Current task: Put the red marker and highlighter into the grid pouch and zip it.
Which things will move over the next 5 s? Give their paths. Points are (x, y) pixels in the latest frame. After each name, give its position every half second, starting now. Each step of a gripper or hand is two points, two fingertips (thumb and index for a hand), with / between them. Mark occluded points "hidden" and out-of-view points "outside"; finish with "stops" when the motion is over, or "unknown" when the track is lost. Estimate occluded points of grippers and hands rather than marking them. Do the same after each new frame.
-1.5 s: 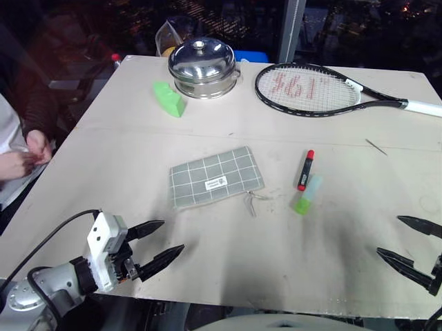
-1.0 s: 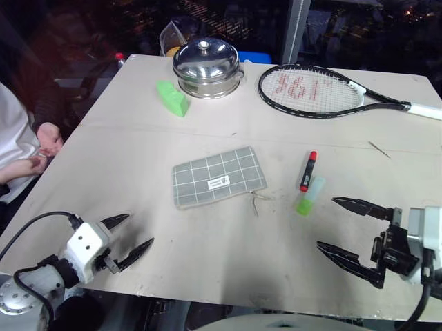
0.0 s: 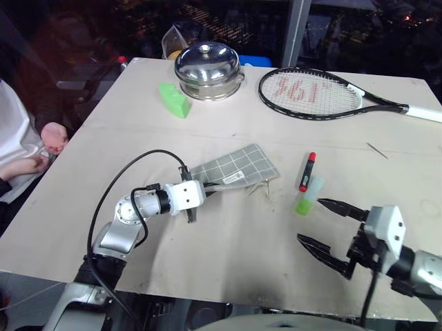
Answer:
gray grid pouch: (231, 172) (235, 173) (238, 174) (242, 175) (247, 175) (253, 176) (261, 175) (262, 175) (250, 174) (247, 173) (244, 172)
left gripper: (220, 184)/(217, 191) (224, 186)/(222, 191) (229, 188)/(227, 191) (233, 187)/(231, 190) (238, 185)/(236, 188) (243, 184)/(241, 187) (247, 181)/(245, 184) (243, 181)/(242, 184) (236, 183)/(234, 185) (239, 181)/(237, 184) (236, 180)/(234, 183)
right gripper: (317, 199)/(297, 235) (293, 189)/(281, 208) (269, 178)/(266, 180) (264, 183)/(262, 185) (256, 189)/(254, 191) (249, 191)/(246, 193) (240, 188)/(238, 191) (231, 190)/(229, 192) (278, 170)/(277, 172) (263, 167)/(262, 170) (269, 172)/(268, 175)

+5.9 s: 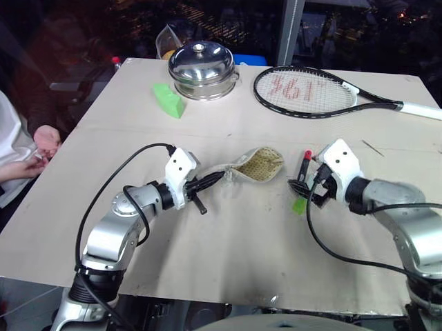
gray grid pouch: (238, 170) (241, 170) (241, 168) (239, 162) (237, 156) (231, 153) (210, 130) (215, 137) (230, 147) (244, 156) (247, 158)
red and black marker: (307, 171) (294, 164) (285, 158) hidden hidden (285, 158) hidden hidden hidden (293, 152) (281, 155)
green highlighter: (309, 195) (308, 192) (314, 189) (287, 169) (260, 150) (235, 150) (215, 118) (225, 126) (244, 138) (263, 149) (266, 153)
left gripper: (225, 172)/(223, 175) (225, 171)/(223, 174) (225, 170)/(223, 174) (230, 170)/(228, 173) (235, 170)/(233, 173) (218, 161)/(217, 164) (200, 138)/(202, 142) (206, 144)/(207, 148) (218, 153)/(217, 157) (230, 162)/(228, 165) (233, 163)/(231, 167)
right gripper: (290, 180)/(288, 182) (306, 190)/(303, 194) (319, 189)/(314, 193) (289, 166)/(288, 171) (259, 144)/(261, 150) (277, 134)/(267, 165) (282, 157)/(267, 166) (279, 159)/(272, 163) (292, 155)/(288, 159) (304, 152)/(304, 156) (304, 147)/(301, 160)
hand on the left: (38, 159)/(47, 161) (44, 154)/(53, 157) (49, 150)/(58, 154) (45, 154)/(52, 158) (40, 158)/(47, 161) (39, 157)/(47, 161) (34, 162)/(42, 165) (33, 162)/(40, 166) (37, 159)/(45, 162) stops
hand on the right: (59, 142)/(52, 156) (66, 139)/(58, 153) (72, 137)/(64, 150) (67, 138)/(60, 152) (63, 140)/(55, 154) (62, 140)/(55, 154) (57, 142)/(50, 157) (56, 144)/(48, 158) (60, 141)/(52, 156) stops

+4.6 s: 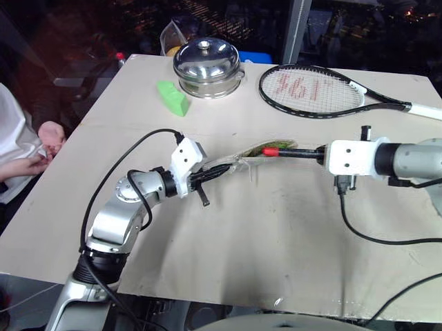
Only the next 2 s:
red and black marker: (293, 152) (276, 156) (253, 158) hidden hidden
left gripper: (232, 163)/(230, 167) (233, 163)/(231, 167) (235, 163)/(233, 167) (240, 166)/(238, 170) (239, 170)/(238, 173)
right gripper: (307, 151)/(307, 155) (303, 146)/(299, 161) (298, 139)/(290, 169) (247, 165)/(231, 183) (244, 165)/(233, 175)

